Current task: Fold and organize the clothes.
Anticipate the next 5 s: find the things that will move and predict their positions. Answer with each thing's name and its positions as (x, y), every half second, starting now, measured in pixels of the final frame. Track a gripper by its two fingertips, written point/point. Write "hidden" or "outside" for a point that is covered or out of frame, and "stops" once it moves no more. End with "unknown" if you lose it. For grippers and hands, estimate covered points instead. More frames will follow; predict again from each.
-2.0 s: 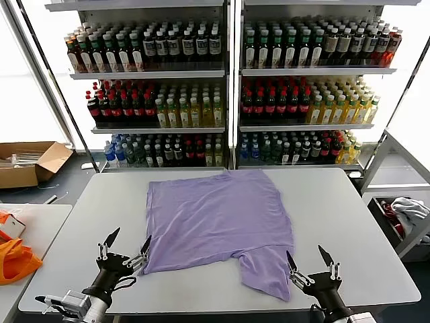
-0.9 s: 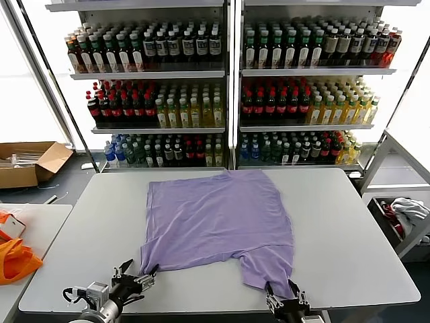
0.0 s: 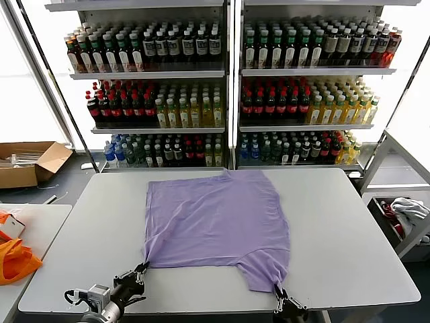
purple T-shirt: (222, 224) (222, 229) (222, 238) (221, 229) (220, 217) (219, 215) (219, 214) (219, 215) (219, 215) (224, 223) (228, 231)
robot's left gripper: (148, 261)/(150, 262) (145, 261)/(147, 261) (145, 270)/(146, 270) (149, 255)/(151, 256) (152, 227)/(154, 227) (151, 215)/(155, 217) (132, 214)/(151, 219) (138, 232)/(162, 238) (147, 238)/(159, 240) (150, 241)/(152, 241) (155, 251)/(156, 251)
robot's right gripper: (277, 294)/(275, 294) (279, 300)/(276, 301) (281, 294)/(279, 295) (283, 251)/(281, 252) (279, 220)/(277, 220) (275, 206)/(266, 208) (293, 215)/(269, 219) (296, 239)/(276, 241) (287, 244)/(282, 244) (284, 247)/(282, 247) (296, 259)/(294, 260)

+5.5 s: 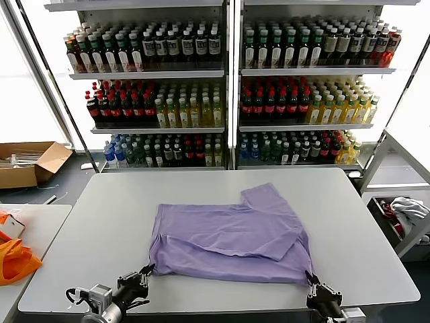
robot's left gripper: (154, 264)/(156, 264) (151, 278)/(153, 278) (132, 264)/(144, 268) (127, 231)/(150, 241) (139, 211)/(159, 220) (151, 209)/(170, 218) (158, 214)/(171, 219) (164, 214)/(166, 215) (165, 209)/(166, 209) (161, 206)/(163, 207) (156, 215)/(157, 216)
robot's right gripper: (308, 276)/(306, 277) (307, 276)/(304, 276) (322, 251)/(304, 253) (307, 207)/(285, 213) (289, 186)/(271, 191) (279, 187)/(262, 193) (269, 189)/(261, 192) (265, 190)/(264, 190) (264, 178)/(263, 178) (268, 178)/(267, 179) (281, 199)/(279, 199)

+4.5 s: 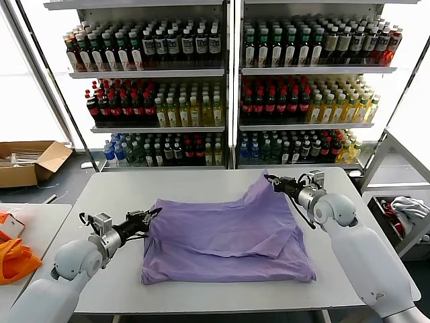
purple T-shirt: (228, 236) (228, 243) (230, 258) (230, 258) (230, 258) (230, 258) (230, 258) (215, 255) (185, 250) (153, 244) (156, 245)
robot's left gripper: (161, 206)/(163, 207) (156, 215)/(157, 216) (156, 247)/(158, 249) (138, 240)/(154, 249) (128, 240)/(154, 244) (136, 255)/(162, 255) (149, 262)/(160, 261) (148, 256)/(150, 256) (98, 234)/(100, 234) (68, 209)/(70, 209) (133, 206)/(134, 207)
robot's right gripper: (268, 178)/(267, 179) (281, 199)/(279, 199) (292, 237)/(289, 237) (313, 227)/(296, 232) (329, 220)/(304, 227) (334, 224)/(307, 232) (335, 221)/(308, 230) (333, 219)/(307, 228) (329, 218)/(303, 227) (329, 221)/(302, 230) (332, 226)/(305, 235)

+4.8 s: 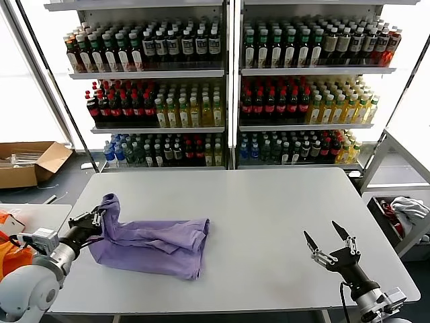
purple T-shirt: (149, 244) (167, 246) (168, 247) (169, 247) (169, 247) (169, 247) (175, 247) (175, 246) (134, 234) (100, 219) (129, 221)
robot's left gripper: (106, 202)/(108, 203) (164, 215)/(165, 216) (189, 224)/(192, 225) (180, 215)/(197, 221) (126, 210)/(151, 212) (123, 227)/(148, 226) (142, 236)/(158, 236) (154, 239)/(156, 239) (118, 221)/(120, 221) (66, 186)/(68, 186) (145, 220)/(146, 221)
robot's right gripper: (331, 224)/(304, 233) (332, 228)/(306, 237) (332, 228)/(305, 237) (325, 227)/(299, 236) (321, 227)/(294, 236) (319, 224)/(293, 234) stops

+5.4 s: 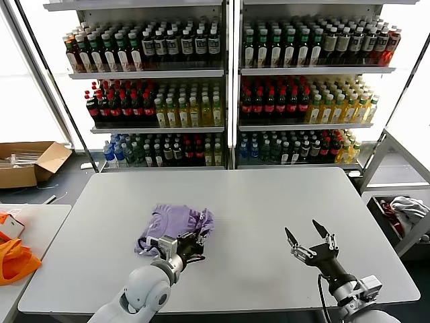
purple T-shirt: (175, 229) (184, 233) (184, 233) (193, 233) (202, 233) (215, 234) (224, 234) stops
robot's left gripper: (202, 228)/(205, 229) (205, 204)/(222, 208) (163, 183)/(188, 187) (151, 182)/(175, 184) (143, 182)/(168, 183) (144, 183)/(168, 184) (140, 184)/(164, 185) (141, 186)/(166, 187) (141, 188)/(165, 189) (140, 189)/(165, 190) (134, 193)/(159, 194)
robot's right gripper: (310, 223)/(284, 230) (267, 229)/(244, 232) (224, 239)/(201, 238) (221, 236)/(208, 233) (235, 227)/(233, 227) (261, 229)/(257, 229) (265, 208)/(246, 211) (261, 220)/(237, 226) (255, 227)/(232, 234) (261, 215)/(237, 221) (297, 202)/(269, 207)

